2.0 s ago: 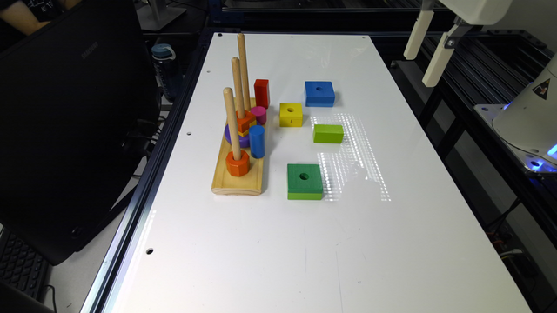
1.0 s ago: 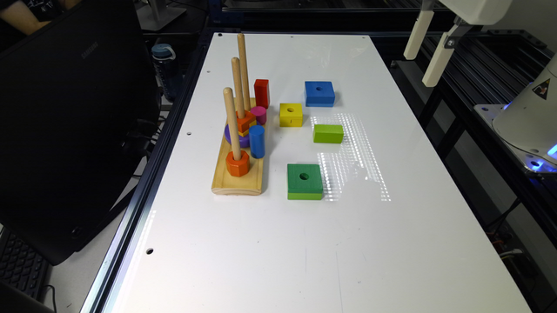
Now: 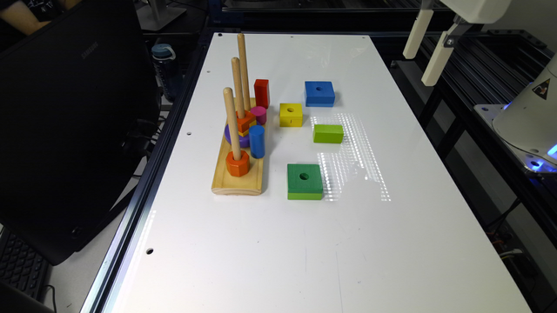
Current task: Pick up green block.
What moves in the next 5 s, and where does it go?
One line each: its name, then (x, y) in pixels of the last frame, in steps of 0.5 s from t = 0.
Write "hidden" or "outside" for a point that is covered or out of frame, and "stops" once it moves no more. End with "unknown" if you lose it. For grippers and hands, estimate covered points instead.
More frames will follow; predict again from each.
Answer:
gripper: (418, 62) (409, 58) (384, 61) (370, 70) (358, 74) (336, 63) (332, 62) (330, 61) (307, 70) (300, 91) (302, 102)

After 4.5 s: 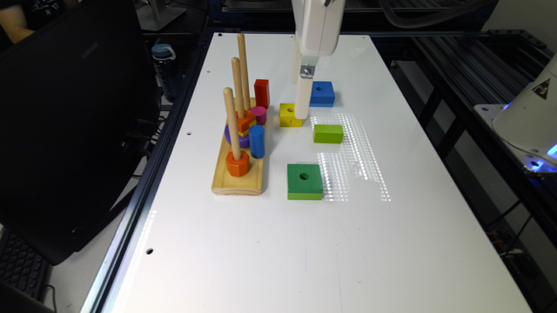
gripper: (300, 91) (302, 102) (301, 106) (304, 111) (304, 114) (303, 124) (302, 133) (301, 135) (300, 144) (297, 163) (296, 173)

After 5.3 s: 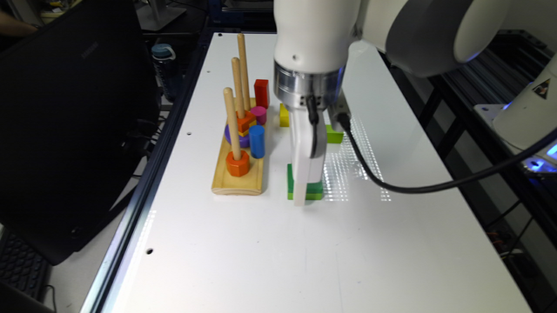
two-tone green square block: (305, 182) (305, 182) (305, 182) (305, 183) (305, 184) (305, 184) (305, 184) (304, 182) (303, 178) (304, 167) (307, 152)
gripper: (297, 179) (294, 183) (299, 187) (298, 186) (298, 186) (298, 186) (298, 186) (298, 186) (296, 181) (299, 172) (301, 155)

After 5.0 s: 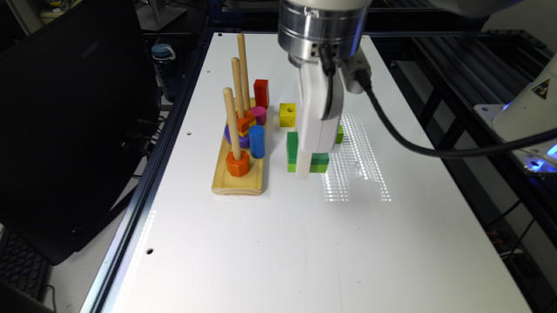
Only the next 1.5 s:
two-tone green square block: (307, 152) (312, 132) (317, 112) (319, 100)
gripper: (301, 155) (305, 136) (309, 125) (315, 99)

